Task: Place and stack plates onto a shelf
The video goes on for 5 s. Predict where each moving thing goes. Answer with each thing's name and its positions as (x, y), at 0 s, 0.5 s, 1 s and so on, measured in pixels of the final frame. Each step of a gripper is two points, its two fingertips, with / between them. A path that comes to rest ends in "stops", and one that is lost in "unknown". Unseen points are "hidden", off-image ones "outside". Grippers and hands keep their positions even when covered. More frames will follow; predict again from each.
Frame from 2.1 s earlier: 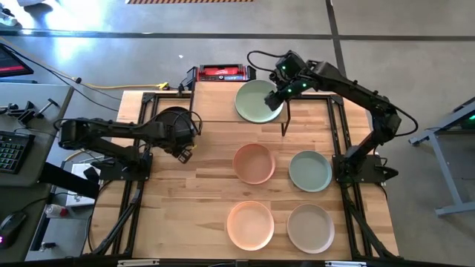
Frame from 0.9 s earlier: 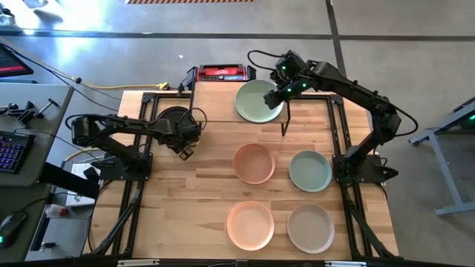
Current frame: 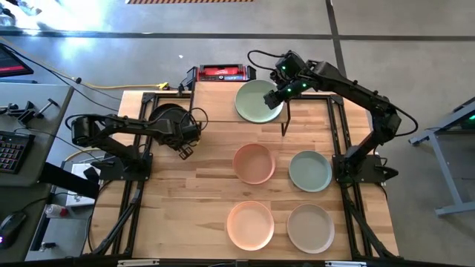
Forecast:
black plate: (169, 122) (164, 124) (160, 118) (155, 110) (161, 90) (172, 72) (184, 73) (199, 80) (209, 79) (215, 76) (220, 75)
robot's left gripper: (177, 142)/(177, 142) (176, 139)/(176, 139) (173, 132)/(173, 132) (169, 126)/(169, 126) (170, 108)/(170, 108) (174, 99)/(174, 99) (178, 99)/(178, 99) (186, 101)/(186, 101) (194, 99)/(194, 99) (201, 96)/(201, 96) (207, 96)/(207, 96)
robot's right gripper: (266, 103)/(269, 101) (266, 103)/(269, 101) (266, 103)/(269, 101) (266, 103)/(269, 101) (265, 102)/(268, 99) (262, 102)/(266, 99) (259, 97)/(264, 92) (250, 83)/(255, 80) (244, 78)/(249, 74) stops

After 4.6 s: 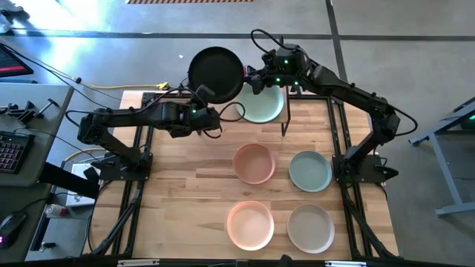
black plate: (216, 75) (221, 75) (223, 76) (224, 77) (226, 77) (235, 71) (246, 80) (257, 92) (259, 94) (258, 97) (259, 99)
robot's left gripper: (202, 96)/(202, 96) (208, 96)/(208, 96) (209, 97)/(209, 98) (210, 97)/(209, 100) (211, 99)/(210, 105) (203, 91)/(204, 96) (199, 89)/(203, 95) (204, 95)/(208, 100) stops
robot's right gripper: (243, 78)/(249, 75) (244, 76)/(249, 74) (246, 75)/(247, 75) (247, 76)/(247, 75) (248, 74)/(248, 74) (255, 66)/(255, 66) (270, 77)/(270, 77) (276, 88)/(276, 88) stops

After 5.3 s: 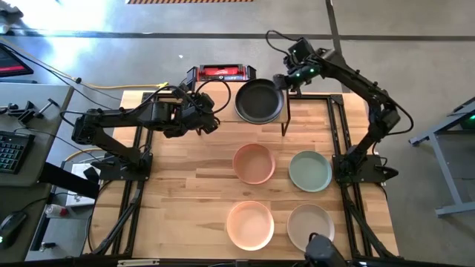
robot's left gripper: (204, 95)/(208, 100) (204, 95)/(208, 100) (205, 96)/(209, 102) (205, 96)/(209, 102) (204, 97)/(209, 102) (209, 114)/(212, 120) (204, 124)/(208, 129) (191, 135)/(194, 141) (186, 149)/(188, 155) (183, 156)/(185, 162) (182, 162)/(184, 168)
robot's right gripper: (276, 89)/(280, 88) (277, 96)/(281, 95) (278, 98)/(283, 97) (279, 96)/(284, 95) (281, 91)/(286, 90) (274, 101)/(278, 100) (271, 125)/(275, 122) (269, 144)/(273, 140) (275, 167)/(280, 163) (279, 187)/(284, 183) (287, 186)/(292, 181)

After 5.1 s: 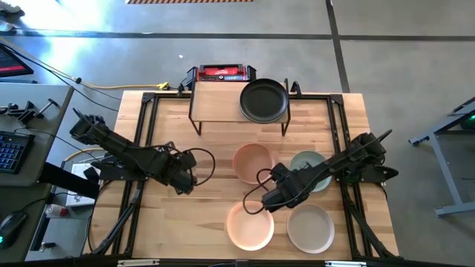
teal plate: (310, 171) (310, 171) (310, 171) (310, 171) (310, 171) (310, 171) (311, 171) (300, 170) (280, 162) (264, 161) (253, 157)
robot's left gripper: (182, 162)/(184, 168) (183, 163)/(185, 168) (184, 159)/(187, 165) (187, 156)/(190, 161) (197, 153)/(200, 158) (200, 151)/(204, 156) (200, 151)/(204, 156) (213, 152)/(217, 155) (225, 150)/(229, 152) (224, 149)/(228, 150) (217, 136)/(221, 137)
robot's right gripper: (288, 184)/(292, 179) (300, 185)/(305, 181) (303, 186)/(308, 183) (301, 188)/(305, 185) (300, 189)/(304, 185) (300, 190)/(303, 187) (301, 189)/(301, 188) (294, 184)/(294, 184) (282, 180)/(282, 180) (273, 178)/(273, 178) (259, 173)/(259, 173)

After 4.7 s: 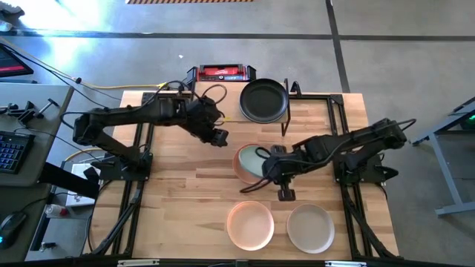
teal plate: (259, 162) (248, 153) (239, 146) (237, 144) (238, 142) (239, 140) (236, 142) (228, 137) (222, 119) (216, 99) (216, 97)
robot's left gripper: (222, 143)/(226, 144) (215, 134)/(220, 135) (213, 132)/(218, 133) (216, 134)/(221, 136) (221, 135)/(224, 136) (223, 133)/(223, 133) (221, 132)/(221, 132) (211, 125)/(211, 125) (199, 109)/(199, 109) (196, 91)/(196, 91) (197, 90)/(198, 90)
robot's right gripper: (269, 180)/(269, 180) (256, 169)/(256, 169) (251, 164)/(251, 164) (250, 160)/(250, 160) (250, 159)/(250, 159) (250, 160)/(250, 160) (251, 161)/(250, 157) (260, 159)/(259, 152) (263, 159)/(262, 152) (262, 152)/(261, 145) (262, 145)/(261, 138)

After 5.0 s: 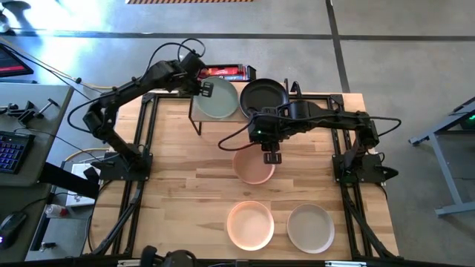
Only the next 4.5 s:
robot's left gripper: (197, 90)/(198, 90) (198, 90)/(199, 90) (196, 89)/(200, 90) (201, 93)/(205, 94) (209, 116)/(212, 117) (192, 138)/(195, 141) (179, 139)/(182, 142) (171, 132)/(175, 134) (165, 139)/(168, 142) (162, 141)/(165, 144)
robot's right gripper: (262, 145)/(261, 138) (262, 145)/(261, 138) (262, 145)/(262, 138) (262, 145)/(262, 138) (265, 157)/(264, 150) (262, 176)/(260, 169) (261, 179)/(259, 174) (258, 182)/(257, 178) (262, 183)/(260, 179) (262, 182)/(261, 177)

